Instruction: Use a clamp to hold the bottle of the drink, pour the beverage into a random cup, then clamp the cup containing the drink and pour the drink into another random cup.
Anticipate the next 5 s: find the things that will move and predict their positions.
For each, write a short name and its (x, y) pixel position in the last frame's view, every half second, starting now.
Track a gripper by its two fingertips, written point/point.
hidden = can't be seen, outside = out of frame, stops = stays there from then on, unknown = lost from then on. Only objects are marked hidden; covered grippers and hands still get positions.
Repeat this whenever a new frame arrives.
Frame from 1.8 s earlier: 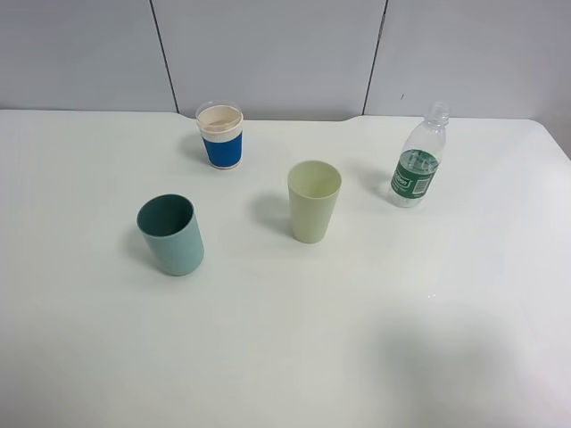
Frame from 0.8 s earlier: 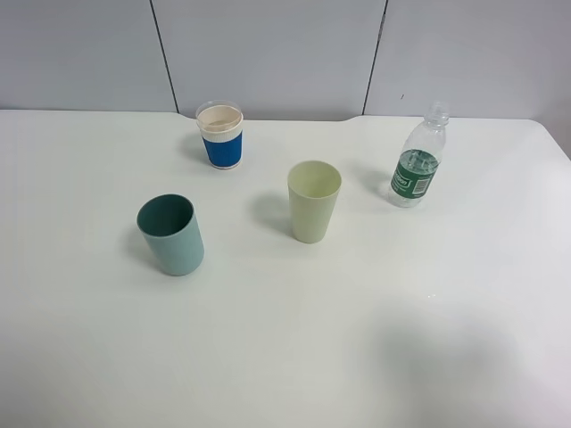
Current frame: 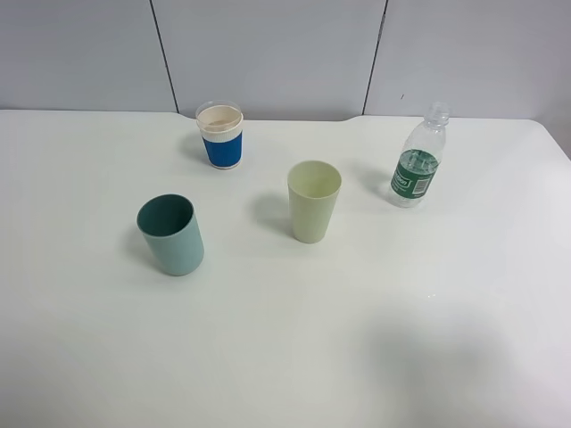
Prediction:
black two-finger gripper: outside outside outside outside outside outside outside outside outside (93, 156)/(89, 151) (126, 126)/(121, 120)

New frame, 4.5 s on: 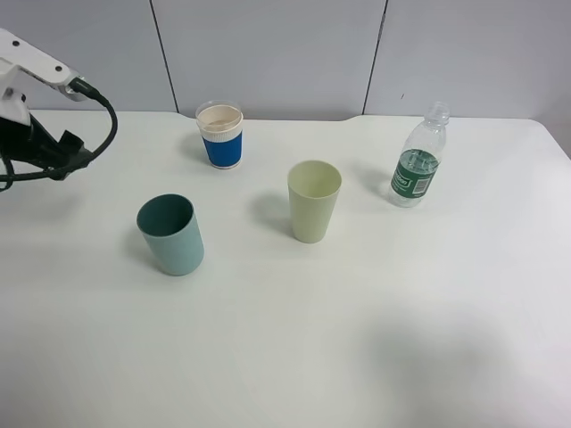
black two-finger gripper: (93, 156)/(89, 151) (126, 126)/(120, 119) (138, 120)/(93, 87) (165, 134)/(136, 94) (183, 144)/(159, 106) (201, 154)/(183, 118) (213, 158)/(198, 123) (223, 158)/(208, 125) (232, 159)/(216, 126) (238, 154)/(223, 127) (238, 149)/(227, 130)

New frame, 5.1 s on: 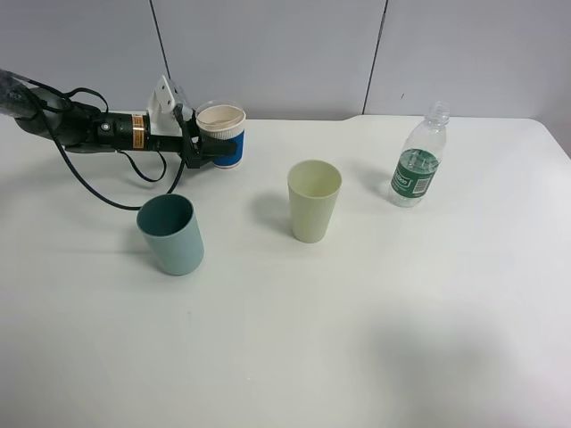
paper cup with blue sleeve: (223, 136) (212, 120) (172, 76) (119, 76) (56, 107) (39, 127) (54, 144) (94, 160) (102, 162) (106, 163) (114, 163)
black two-finger gripper: (237, 148)/(227, 130) (227, 131)/(216, 115) (190, 83)/(178, 70) (141, 81)/(125, 70) (83, 110)/(61, 100) (71, 134)/(42, 122) (91, 158)/(54, 143) (125, 183)/(84, 160) (132, 187)/(89, 160) (135, 190)/(91, 154) (143, 190)/(95, 143)

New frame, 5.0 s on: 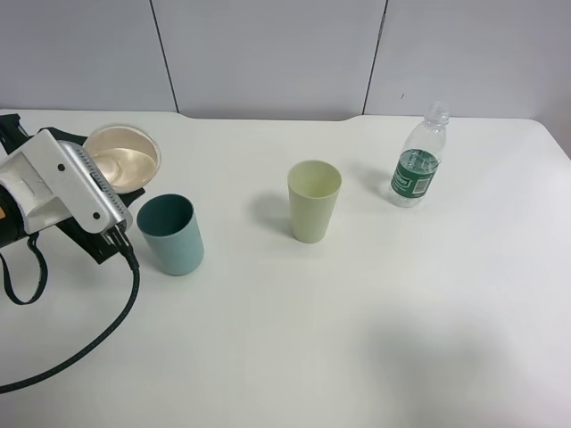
paper cup with blue sleeve: (115, 163) (118, 164) (113, 158) (108, 153) (107, 151) (105, 149) (102, 146) (100, 144) (100, 144) (99, 142) (96, 137)
black two-finger gripper: (144, 190)/(95, 142) (142, 193)/(99, 140) (136, 186)/(97, 131) (130, 180)/(96, 124) (127, 178)/(97, 119) (124, 175)/(97, 116) (120, 171)/(94, 113) (115, 169)/(92, 111) (113, 167)/(92, 109) (111, 165)/(92, 107) (106, 159)/(89, 101)

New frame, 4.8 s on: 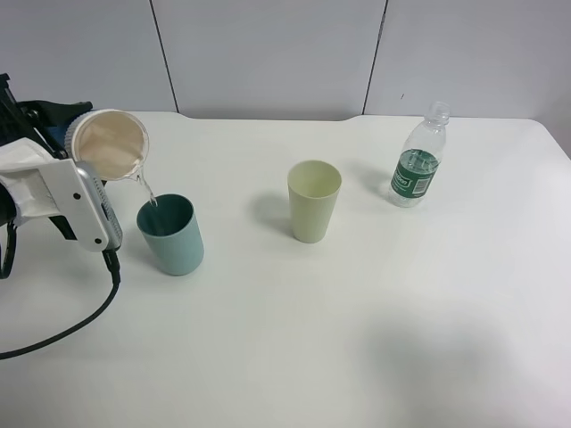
paper cup with blue sleeve: (98, 141) (94, 133) (91, 127) (92, 124) (94, 121) (96, 120) (100, 127) (89, 115) (71, 92) (33, 86) (23, 113)
black two-finger gripper: (110, 163)/(92, 105) (102, 154)/(86, 96) (97, 148)/(82, 89) (95, 144)/(84, 84) (90, 140)/(89, 83) (86, 139)/(96, 84) (94, 145)/(99, 88) (98, 132)/(86, 86) (97, 107)/(66, 82) (68, 88)/(31, 80) (53, 113)/(20, 105)

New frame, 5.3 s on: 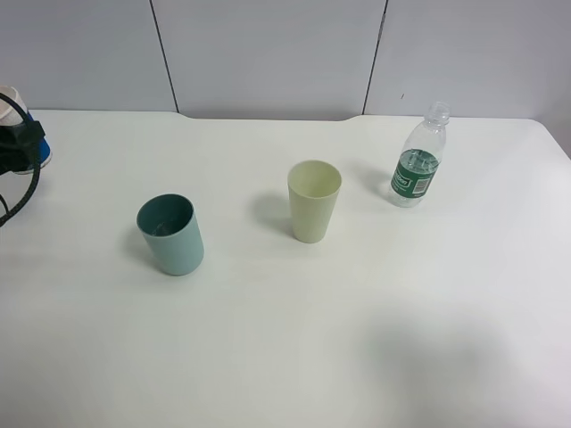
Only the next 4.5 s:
paper cup with blue sleeve: (16, 130) (33, 156) (48, 185) (53, 191) (50, 197) stops
black two-finger gripper: (43, 128)/(13, 121) (66, 163)/(33, 151) (82, 191)/(49, 176) (89, 196)/(53, 179) (98, 202)/(43, 174) (79, 179)/(23, 152) (45, 141)/(0, 118) outside outside outside

